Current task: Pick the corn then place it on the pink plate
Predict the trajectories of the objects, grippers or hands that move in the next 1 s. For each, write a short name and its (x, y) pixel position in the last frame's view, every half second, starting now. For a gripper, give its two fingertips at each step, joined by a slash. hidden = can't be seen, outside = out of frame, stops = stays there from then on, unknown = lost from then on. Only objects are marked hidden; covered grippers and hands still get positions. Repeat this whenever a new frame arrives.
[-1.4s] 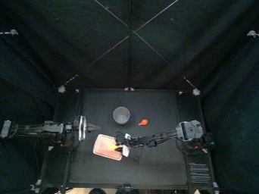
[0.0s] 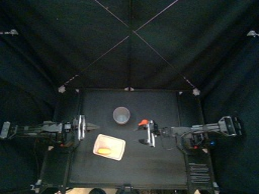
right gripper: (135, 142)/(134, 130) (149, 140)/(148, 129) (155, 139)/(154, 129)

